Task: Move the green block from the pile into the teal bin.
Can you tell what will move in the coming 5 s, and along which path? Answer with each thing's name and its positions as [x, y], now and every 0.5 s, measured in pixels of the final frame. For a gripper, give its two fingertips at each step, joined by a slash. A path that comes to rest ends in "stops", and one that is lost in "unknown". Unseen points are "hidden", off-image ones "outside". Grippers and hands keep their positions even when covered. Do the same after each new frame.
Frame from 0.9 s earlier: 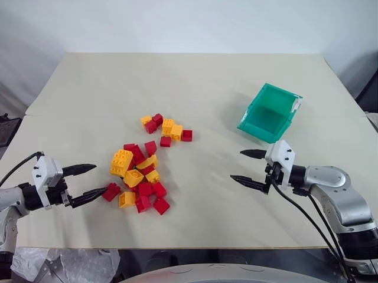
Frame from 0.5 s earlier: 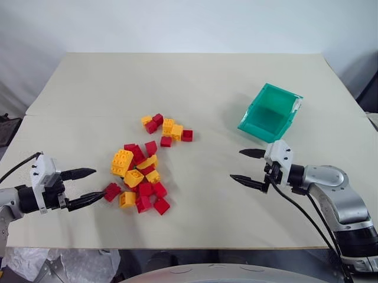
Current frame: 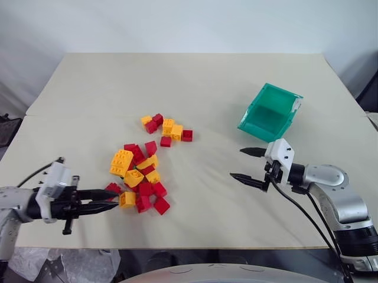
green block: [123, 175] [125, 172] [113, 173] [115, 172] [115, 172] [113, 171] [152, 130] [210, 162] [222, 171] stops
large yellow studded block: [121, 162] [126, 147] [106, 122] [105, 120] [105, 120] [103, 121] [109, 120] [109, 119] [107, 120] [110, 118] [106, 119]
small yellow block: [133, 177] [135, 163] [133, 153] [128, 154] [128, 154] [126, 154] [131, 154] [129, 153] stops
red square block: [129, 149] [129, 147] [127, 141] [128, 141] [128, 141] [126, 141] hidden [131, 140] hidden [132, 139] [129, 140]
red cube block: hidden hidden [110, 153] [112, 154] [112, 154] [110, 154] hidden [113, 146] [111, 146] [114, 145] [110, 146]
long red block: [137, 154] [136, 152] [142, 145] [142, 149] [142, 149] [141, 149] [145, 149] hidden [141, 149] [143, 147] [140, 147]
left gripper: [119, 194]/[119, 203] [132, 158]/[132, 160] [121, 155]/[123, 159] [102, 163]/[116, 173] [96, 171]/[120, 177] [106, 172]/[127, 178] [146, 130]/[160, 139] [205, 152]/[208, 168] [191, 134]/[194, 158] [157, 139]/[165, 165] [136, 145]/[144, 172]
right gripper: [239, 150]/[229, 173] [242, 153]/[230, 176] [241, 149]/[229, 172] [235, 150]/[223, 172] [223, 152]/[214, 174] [226, 154]/[216, 176] [238, 149]/[227, 171] [265, 148]/[250, 169] [298, 158]/[280, 181] [250, 158]/[237, 180] [230, 159]/[218, 177]

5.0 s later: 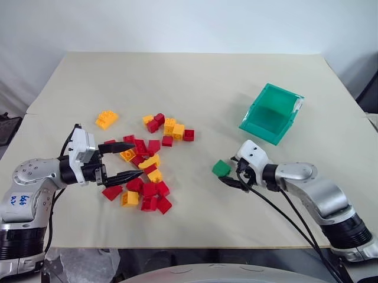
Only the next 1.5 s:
green block: [221, 169] [236, 138] [267, 114] [273, 116]
left gripper: [136, 145]/[144, 172] [137, 142]/[145, 170] [142, 135]/[150, 163] [129, 139]/[142, 161]
right gripper: [230, 159]/[218, 177] [243, 131]/[233, 143] [273, 109]/[261, 115] [257, 123]/[244, 143]

